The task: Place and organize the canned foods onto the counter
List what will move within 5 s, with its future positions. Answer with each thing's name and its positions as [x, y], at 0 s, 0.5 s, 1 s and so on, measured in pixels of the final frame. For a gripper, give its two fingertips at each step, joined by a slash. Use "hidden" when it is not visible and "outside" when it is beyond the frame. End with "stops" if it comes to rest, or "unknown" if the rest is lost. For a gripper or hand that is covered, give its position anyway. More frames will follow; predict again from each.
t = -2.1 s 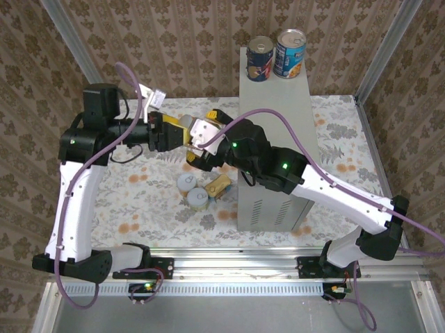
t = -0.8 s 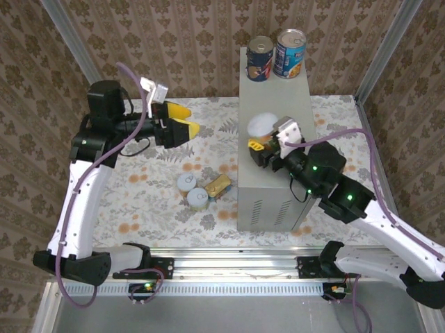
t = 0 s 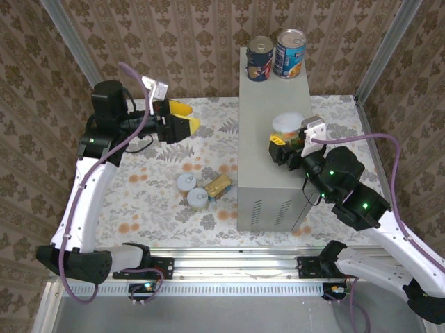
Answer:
orange and green can with white plastic lid: [288, 130] [292, 133] [291, 127] [290, 106] [294, 90] [294, 85] [294, 82] [294, 79] stops
robot's right gripper: [274, 135]/[298, 125] [279, 139]/[306, 129] [281, 140]/[304, 132] [280, 108]/[304, 104] [285, 91]/[308, 88] [281, 87]/[306, 84] [284, 94]/[308, 91] [285, 92]/[305, 89] [285, 89]/[305, 86] [283, 89]/[306, 86] [305, 95]/[338, 95]

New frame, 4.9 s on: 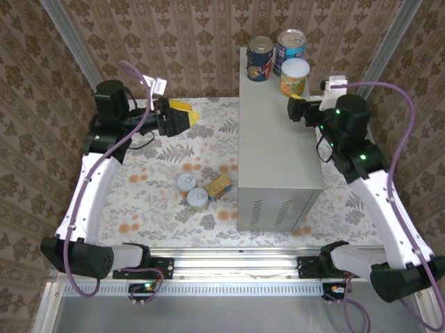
orange can with pull tab: [187, 185] [187, 185] [187, 185] [187, 185] [187, 185] [187, 185] [187, 185] [187, 185] [187, 185] [187, 185] [189, 165]
robot's left gripper: [191, 108]/[198, 116] [186, 122]/[203, 125] [184, 137]/[203, 141] [189, 140]/[207, 146] [189, 140]/[208, 147] [189, 140]/[208, 147] [182, 161]/[203, 164] [168, 184]/[192, 181] [172, 185]/[196, 185] [175, 184]/[196, 184] [170, 179]/[187, 177]
robot's right gripper: [296, 96]/[327, 94] [330, 103]/[367, 106] [321, 98]/[353, 106] [314, 89]/[341, 97] [308, 86]/[335, 93] [309, 87]/[336, 93] [295, 110]/[327, 106] [238, 159]/[261, 135] [215, 184]/[232, 155] [215, 185]/[231, 156] [221, 182]/[239, 152]

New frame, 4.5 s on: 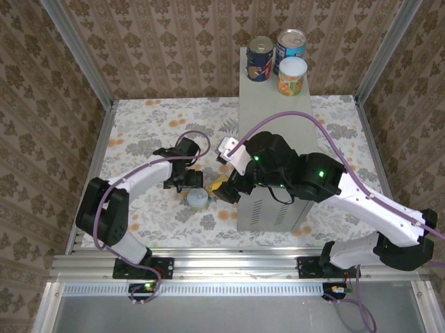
orange can with pull tab: [187, 185] [189, 165] [191, 145] [206, 132] [227, 126] [238, 125] [245, 125] [252, 124] [255, 124] [254, 122] [254, 116]
robot's left gripper: [174, 184]/[196, 184] [170, 179]/[187, 178] [173, 144]/[191, 146] [194, 120]/[210, 128] [214, 119]/[229, 131] [227, 116]/[241, 130] [240, 112]/[254, 128] [252, 115]/[268, 133] [245, 118]/[262, 139] [238, 117]/[255, 138] [243, 110]/[256, 126]
robot's right gripper: [215, 185]/[231, 156] [221, 182]/[239, 153] [252, 159]/[278, 134] [288, 152]/[320, 136] [294, 156]/[327, 140] [295, 157]/[327, 141] [295, 157]/[328, 141] [295, 157]/[327, 142] [294, 157]/[327, 142] [289, 156]/[320, 141] [289, 155]/[321, 140]

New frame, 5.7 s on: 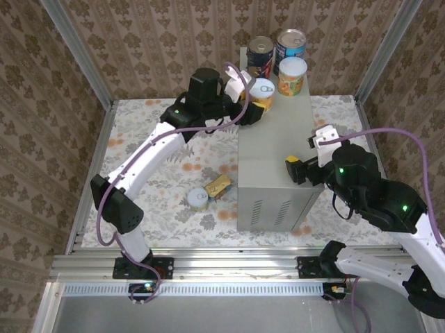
orange can with pull tab: [261, 96] [261, 92] [262, 89] [263, 85] [264, 81] stops
robot's left gripper: [250, 94]/[263, 107] [253, 89]/[268, 103] [256, 82]/[271, 95] [257, 79]/[272, 92] [257, 78]/[272, 91] [255, 77]/[274, 93] [238, 87]/[259, 103] [222, 83]/[245, 97] [220, 81]/[243, 93] [190, 110]/[214, 121] [176, 170]/[200, 176]
robot's right gripper: [292, 156]/[324, 141] [294, 155]/[327, 141] [295, 156]/[328, 142] [296, 157]/[330, 144] [297, 157]/[331, 144] [298, 157]/[331, 144] [297, 157]/[330, 144] [296, 157]/[329, 144] [293, 156]/[325, 142] [274, 153]/[302, 132] [245, 164]/[267, 136]

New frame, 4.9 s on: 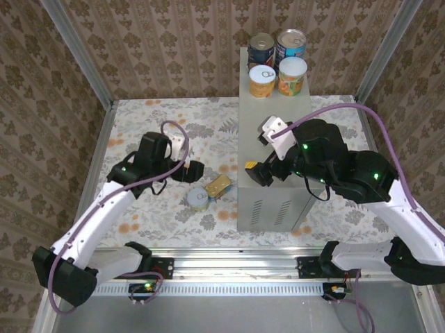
light green can with pull tab: [198, 200] [198, 200] hidden hidden hidden hidden [189, 169] [195, 135] [205, 133] [218, 145] [223, 151]
robot's left gripper: [177, 160]/[200, 167] [181, 192]/[204, 198] [186, 199]/[209, 204] [187, 199]/[209, 205] [187, 199]/[207, 204] [185, 193]/[202, 198] [177, 167]/[195, 174] [183, 133]/[200, 144] [198, 129]/[211, 144] [213, 141]/[219, 159] [219, 148]/[223, 168]
robot's right gripper: [249, 162]/[272, 135] [238, 167]/[258, 138] [232, 171]/[251, 142] [229, 184]/[244, 153] [229, 190]/[242, 157] [229, 190]/[242, 158] [235, 187]/[250, 154] [258, 174]/[281, 144] [274, 176]/[299, 148] [256, 177]/[276, 145] [229, 173]/[247, 138]

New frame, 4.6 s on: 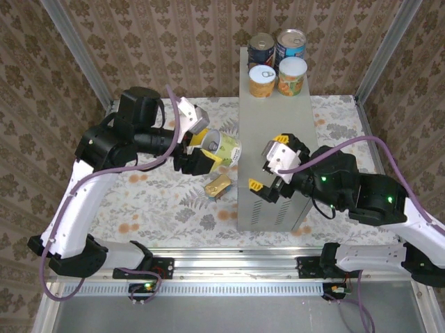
light green can with pull tab: [221, 148] [223, 152] [227, 151] [232, 147] [258, 134] [286, 123] [298, 119] [298, 118] [298, 114] [298, 109] [296, 103]
robot's left gripper: [215, 141]/[220, 161] [220, 149]/[224, 168] [218, 149]/[222, 169] [218, 145]/[223, 167] [217, 139]/[222, 170] [213, 134]/[222, 163] [206, 125]/[221, 153] [205, 121]/[220, 149] [207, 121]/[222, 148] [205, 119]/[221, 145] [204, 118]/[220, 144]
robot's right gripper: [251, 178]/[271, 144] [226, 172]/[243, 137] [216, 170]/[232, 136] [218, 167]/[232, 140] [250, 144]/[270, 126] [275, 131]/[301, 119] [287, 121]/[314, 113] [287, 126]/[319, 117] [287, 127]/[317, 119] [289, 117]/[312, 112] [287, 110]/[308, 105]

